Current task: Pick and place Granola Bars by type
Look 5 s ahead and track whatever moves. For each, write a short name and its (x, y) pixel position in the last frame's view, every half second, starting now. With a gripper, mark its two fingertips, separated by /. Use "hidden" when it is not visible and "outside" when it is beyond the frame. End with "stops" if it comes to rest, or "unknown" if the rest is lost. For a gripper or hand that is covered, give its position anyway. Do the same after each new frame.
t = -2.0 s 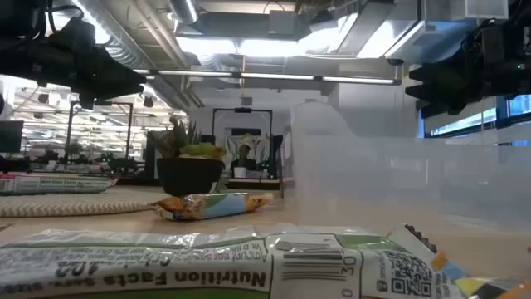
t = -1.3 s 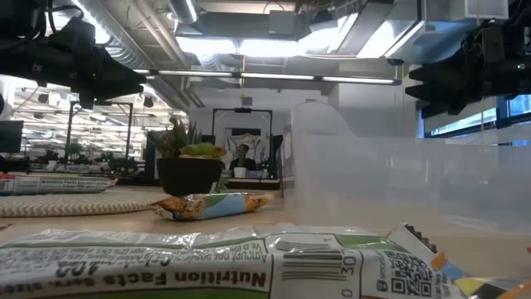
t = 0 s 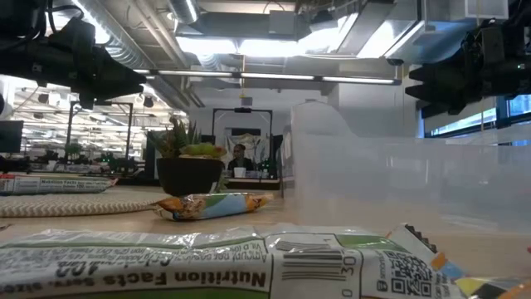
robot's left gripper: (144, 89)/(146, 82) (144, 89)/(146, 82) (144, 89)/(146, 82) (144, 88)/(146, 81) (144, 62)/(146, 53) (146, 73)/(149, 65) (147, 78)/(151, 71) (147, 81)/(151, 74) (147, 84)/(151, 77) stops
robot's right gripper: (408, 78)/(404, 92) (408, 78)/(404, 92) (407, 80)/(404, 90) (406, 76)/(405, 96) (404, 79)/(407, 98) (405, 70)/(410, 83) (466, 120)/(460, 119) (487, 153)/(471, 153) (492, 176)/(470, 177) (509, 200)/(487, 200) (505, 201)/(492, 202)

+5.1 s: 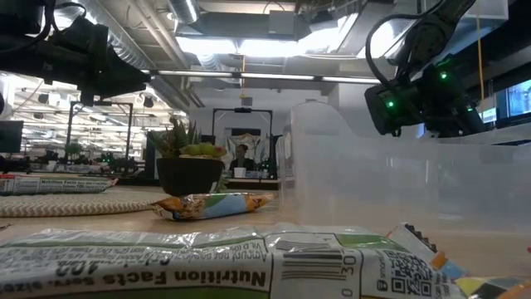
dark blue granola bar: hidden hidden (385, 109) (343, 121) hidden hidden hidden hidden hidden hidden hidden
robot's right gripper: (504, 200)/(492, 200) (510, 173)/(499, 174) (375, 99)/(373, 99) (330, 130)/(329, 130) (331, 174)/(330, 172) (331, 174)/(329, 172) (330, 121)/(331, 120) (413, 77)/(412, 86) (481, 62)/(488, 73) (494, 61)/(510, 71) outside

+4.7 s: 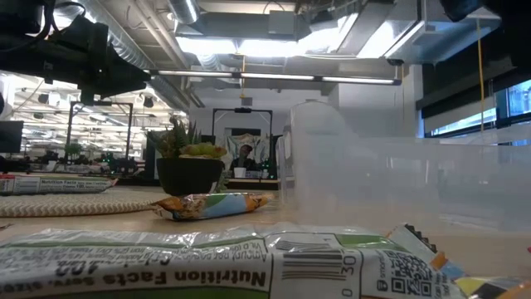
red and white granola bar: hidden hidden hidden hidden hidden (516, 99) (433, 98) (350, 98) hidden hidden hidden
robot's right gripper: (523, 69)/outside outside outside outside outside outside (393, 74)/(393, 78) (329, 130)/(329, 131) (339, 178)/(337, 177) (359, 130)/(358, 134) (468, 24)/(467, 43)

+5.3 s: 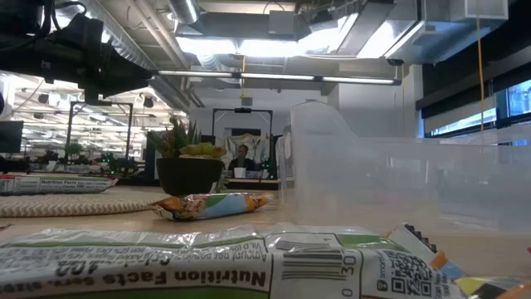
green and white granola bar: hidden hidden hidden hidden hidden hidden hidden (408, 99) (393, 159) (401, 192) (402, 199)
robot's right gripper: outside outside outside outside outside outside (493, 66)/(485, 77) (366, 71)/(361, 82) (367, 161)/(363, 164) (373, 161)/(365, 167) (368, 39)/(359, 65)

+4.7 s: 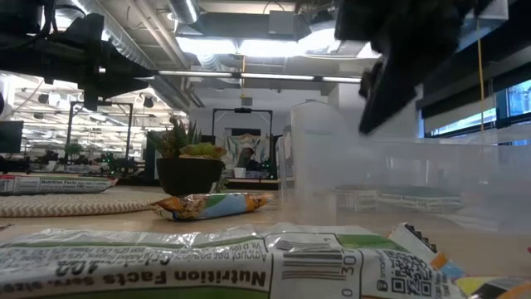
robot's left gripper: (149, 85)/(152, 76) (149, 84)/(152, 75) (150, 85)/(153, 72) (148, 89)/(153, 69) (154, 62)/(157, 43) (118, 78)/(129, 64) outside outside outside outside outside
robot's right gripper: (370, 121)/(362, 135) (373, 6)/(362, 35) (352, 13)/(348, 32) (342, 43)/(342, 56) (338, 50)/(340, 61) (343, 61)/(344, 70) (359, 66)/(356, 76) stops

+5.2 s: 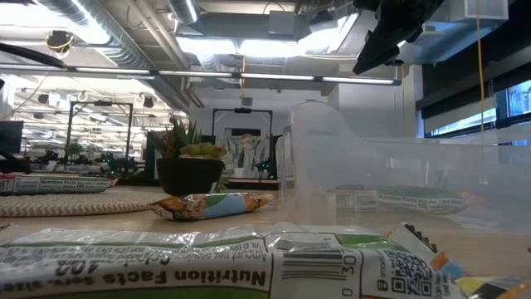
blue granola bar: hidden hidden (95, 69) hidden hidden hidden hidden (304, 25) (322, 73) (345, 129) hidden
robot's left gripper: outside outside (134, 59)/(139, 53) outside outside outside outside outside (218, 26)/(223, 12) (171, 76)/(176, 66) (148, 91)/(157, 84)
robot's right gripper: (360, 63)/(355, 73) (360, 64)/(355, 73) (343, 47)/(340, 59) outside/(304, 9) outside outside outside outside (319, 88)/(322, 94) (338, 140)/(340, 142) (341, 156)/(342, 155)

